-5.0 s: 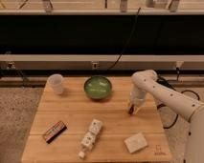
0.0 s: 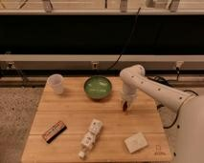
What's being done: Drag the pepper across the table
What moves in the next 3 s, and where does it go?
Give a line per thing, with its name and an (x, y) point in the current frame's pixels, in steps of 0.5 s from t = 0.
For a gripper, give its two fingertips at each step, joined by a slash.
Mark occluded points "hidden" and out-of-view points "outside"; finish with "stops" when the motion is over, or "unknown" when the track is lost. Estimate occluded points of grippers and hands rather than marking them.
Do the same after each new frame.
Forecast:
dark red pepper: (125, 106) (124, 106) (124, 106) (121, 107) (118, 109) (114, 111) (110, 113)
robot's right gripper: (125, 110)/(124, 109) (124, 109)/(123, 109) (123, 109)/(122, 109) (121, 112)/(119, 111) (118, 113)/(116, 113) (114, 115)/(113, 115) (109, 117)/(108, 117)

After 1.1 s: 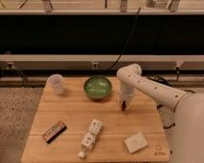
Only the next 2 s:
dark red pepper: (124, 106) (120, 108) (117, 110) (113, 111) (109, 113)
robot's right gripper: (124, 110)/(122, 109) (120, 112)/(119, 112) (117, 114)/(116, 113) (113, 116)/(112, 115) (109, 117)/(107, 117)

